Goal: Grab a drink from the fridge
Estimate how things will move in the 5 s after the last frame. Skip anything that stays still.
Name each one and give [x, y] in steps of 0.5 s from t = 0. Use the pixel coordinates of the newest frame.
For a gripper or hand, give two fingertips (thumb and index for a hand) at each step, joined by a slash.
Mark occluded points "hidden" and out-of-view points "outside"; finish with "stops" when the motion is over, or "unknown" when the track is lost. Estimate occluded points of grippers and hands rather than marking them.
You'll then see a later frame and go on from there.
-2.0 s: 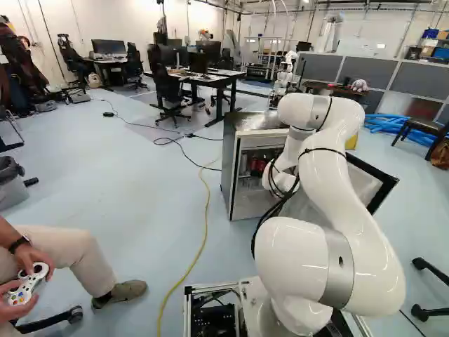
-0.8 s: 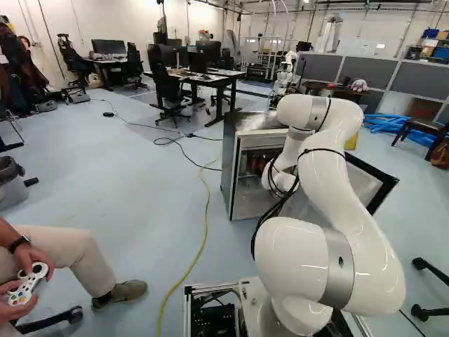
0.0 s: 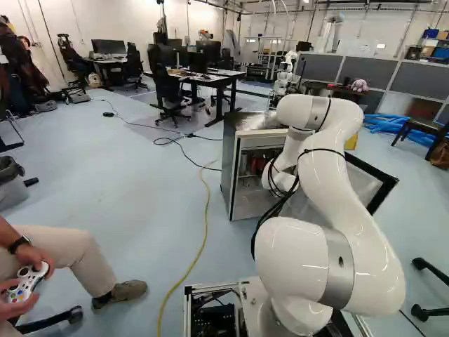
hand on the left: [19, 281]/[39, 294] [20, 281]/[38, 294] [22, 281]/[38, 295] [21, 282]/[38, 295] [19, 283]/[38, 295] [17, 287]/[38, 295] [16, 292]/[38, 295] [15, 294]/[39, 296] [18, 290]/[39, 297] [20, 288]/[35, 296] [21, 287]/[34, 296]
hand on the right: [38, 269]/[47, 277] [35, 270]/[47, 278] [32, 273]/[47, 278] [30, 275]/[47, 278] [30, 275]/[47, 278] [29, 275]/[47, 278] [28, 275]/[47, 278] [27, 275]/[47, 278] [24, 276]/[46, 279] stops

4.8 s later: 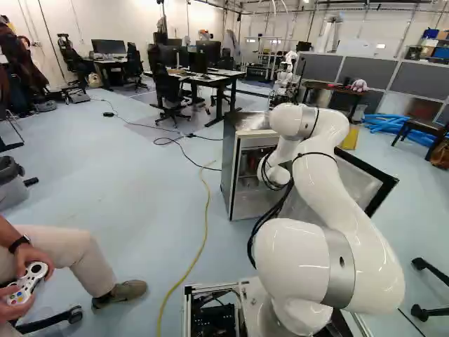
red soda can: [265, 164] [268, 161] [272, 163] [275, 164] [278, 164] [281, 164] [283, 163] [286, 161] [287, 159] [286, 155] [285, 151]
robot's right gripper: [259, 163]/[265, 163] [261, 162]/[267, 162] [263, 165]/[270, 166] [267, 166]/[274, 166] [270, 166]/[278, 166] [273, 165]/[281, 166] [275, 161]/[283, 162] [276, 158]/[284, 158] [277, 158]/[286, 158] [277, 154]/[286, 155] [277, 149]/[286, 149]

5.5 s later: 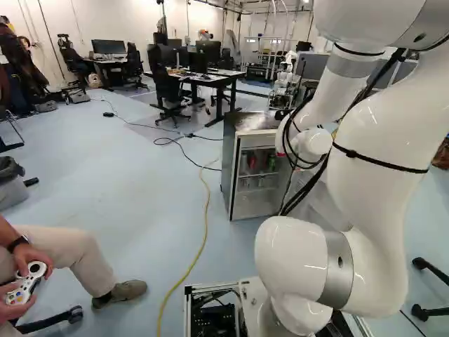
red soda can: [283, 147] [283, 141] [283, 135] [282, 129] [281, 125] [280, 123] [278, 122] [274, 121] [271, 119] [267, 118] [264, 117]
robot's right gripper: [278, 143]/[286, 143] [278, 137]/[286, 136] [278, 131]/[286, 130] [277, 124]/[286, 124] [277, 119]/[285, 118] [275, 119]/[283, 118] [273, 118]/[281, 117] [269, 117]/[277, 116] [266, 116]/[274, 115] [263, 115]/[271, 114] [260, 114]/[268, 113]

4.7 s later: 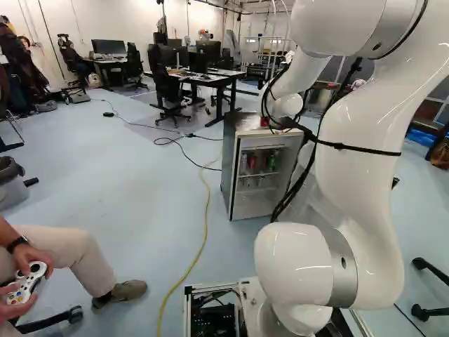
hand on the left: [19, 286]/[37, 296] [20, 285]/[36, 295] [18, 288]/[37, 295] [14, 297]/[37, 295] [15, 292]/[36, 296] [16, 288]/[36, 296] [16, 283]/[35, 297] stops
hand on the right: [27, 275]/[46, 278] [27, 275]/[44, 277] [24, 275]/[46, 278] [23, 275]/[46, 278] [20, 276]/[46, 278] [18, 278]/[46, 278] stops
robot's right gripper: [262, 114]/[270, 114] [259, 114]/[267, 114] [257, 117]/[265, 116] [254, 117]/[267, 116] [250, 117]/[273, 117] [254, 122]/[278, 123] [265, 130]/[292, 134] [275, 133]/[303, 138] [286, 132]/[315, 137] [296, 131]/[327, 136] [308, 130]/[341, 135]

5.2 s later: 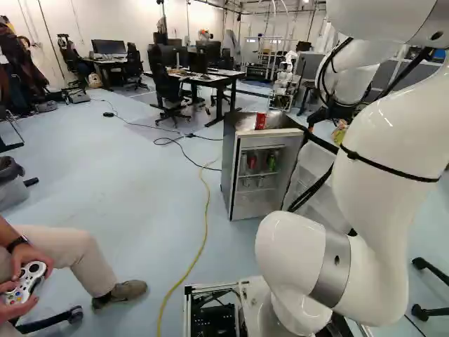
robot's right gripper: [312, 131]/[345, 136] [322, 133]/[355, 138] [331, 133]/[366, 139] [340, 135]/[375, 142] [347, 137]/[382, 144] [351, 137]/[385, 144] [351, 139]/[385, 146] [348, 145]/[381, 153] [345, 151]/[377, 160] stops

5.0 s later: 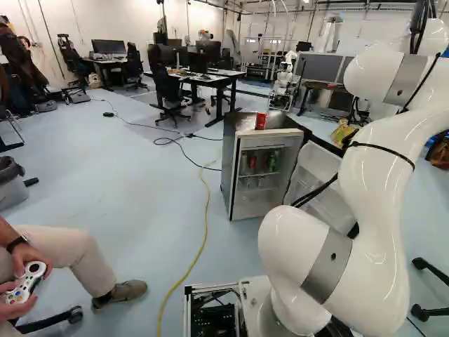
mini fridge door: [334, 192] [333, 192] [332, 192] [332, 192] [332, 193] [330, 193] [327, 194] [320, 194] [313, 195] [305, 195] [297, 195]
robot's right gripper: [345, 154]/[377, 163] [344, 155]/[377, 164] [344, 156]/[377, 166] [344, 155]/[377, 165] [345, 158]/[377, 167] [344, 160]/[376, 170] [341, 162]/[374, 171] [337, 162]/[369, 172] [331, 163]/[363, 172] [324, 163]/[356, 172] [318, 164]/[350, 172]

